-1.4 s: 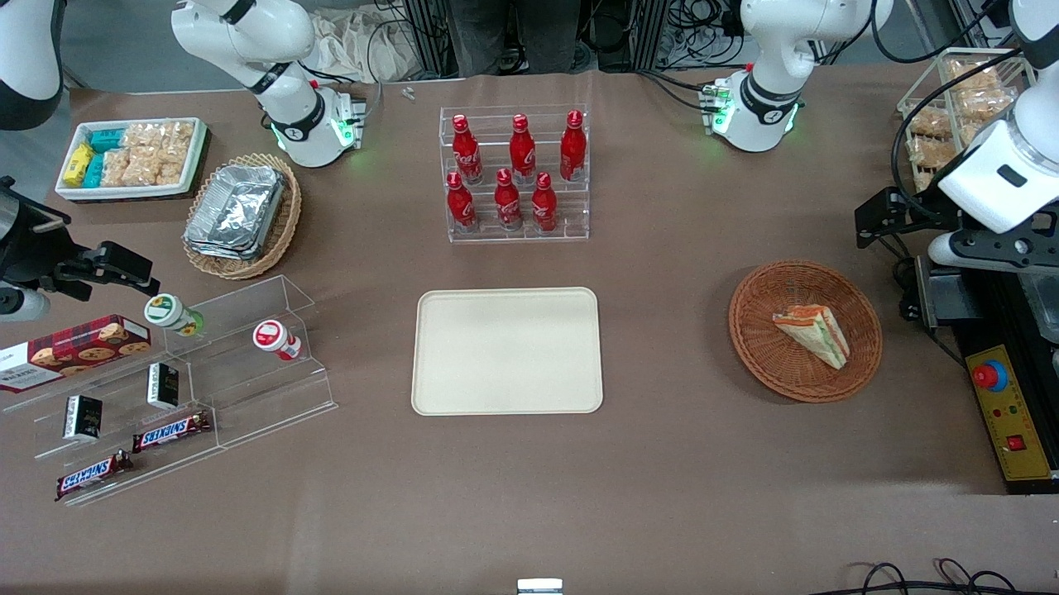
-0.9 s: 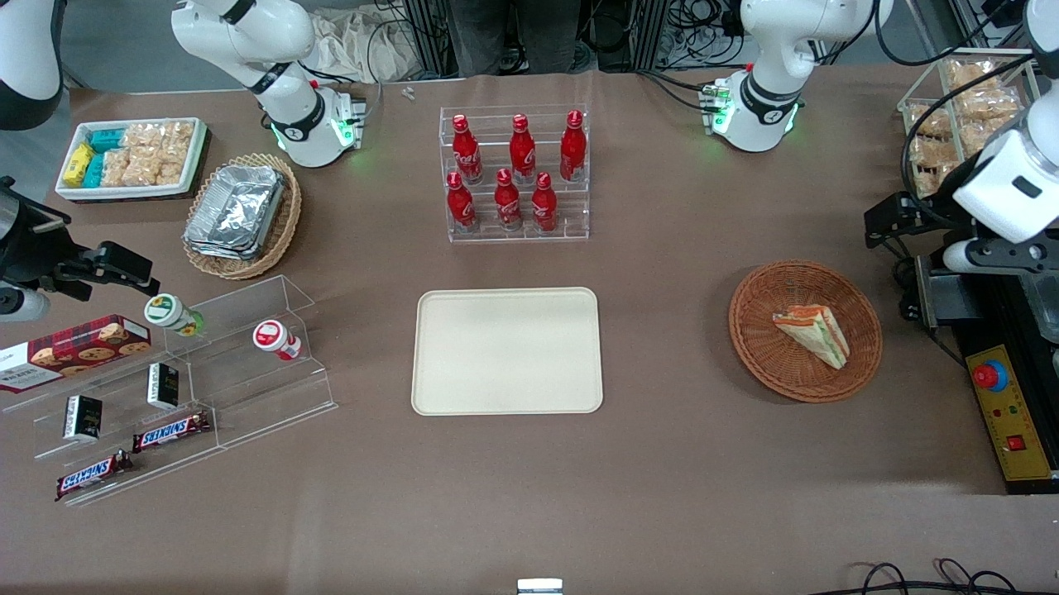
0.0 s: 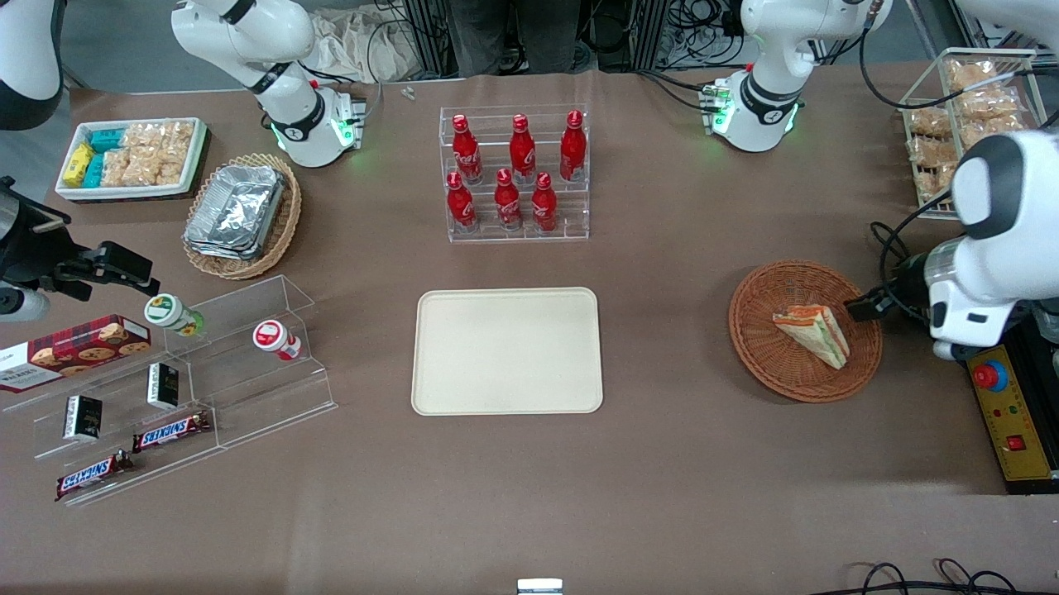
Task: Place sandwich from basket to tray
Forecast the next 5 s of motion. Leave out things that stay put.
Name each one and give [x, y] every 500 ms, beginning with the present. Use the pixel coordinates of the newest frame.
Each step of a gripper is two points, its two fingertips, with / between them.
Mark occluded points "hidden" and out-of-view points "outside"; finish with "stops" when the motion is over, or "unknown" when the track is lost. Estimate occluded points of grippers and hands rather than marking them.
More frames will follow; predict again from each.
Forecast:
triangular sandwich: [814, 334] [814, 334] [814, 334] [831, 317] [756, 314] [661, 314] [600, 330] [573, 344] stops
gripper: [850, 308]/[892, 278] [811, 329]/[837, 293] [799, 340]/[818, 308] [819, 323]/[828, 309] [759, 280]/[768, 273] [644, 273]/[656, 270] [594, 317]/[604, 317] [564, 327]/[574, 327] [562, 331]/[582, 330] [570, 322]/[619, 317] [682, 297]/[743, 296]

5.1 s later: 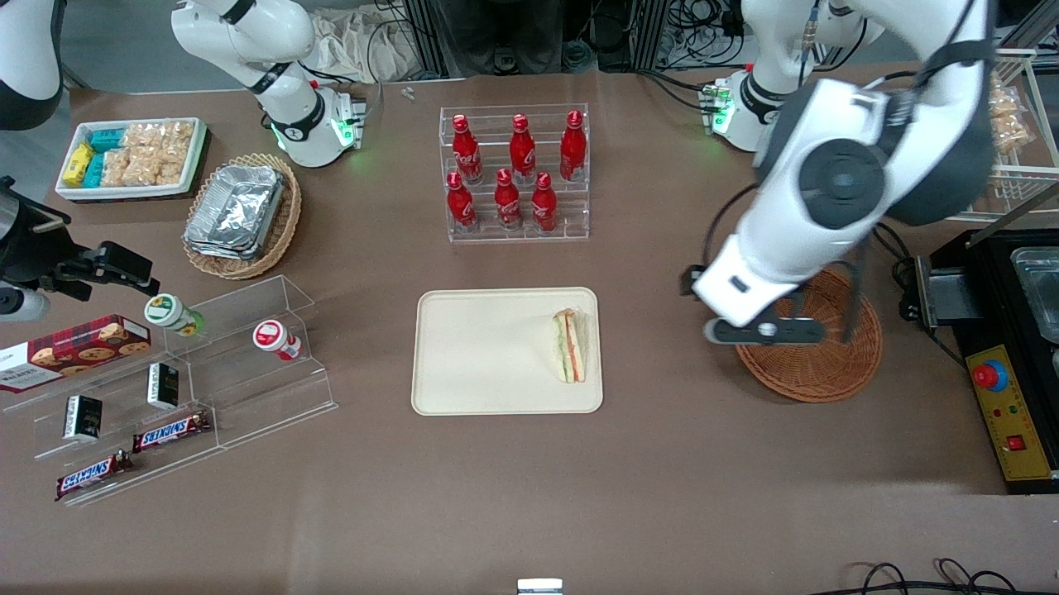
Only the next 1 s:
gripper: [695, 297]/[757, 297] [802, 271]/[869, 268] [863, 235]/[931, 232]

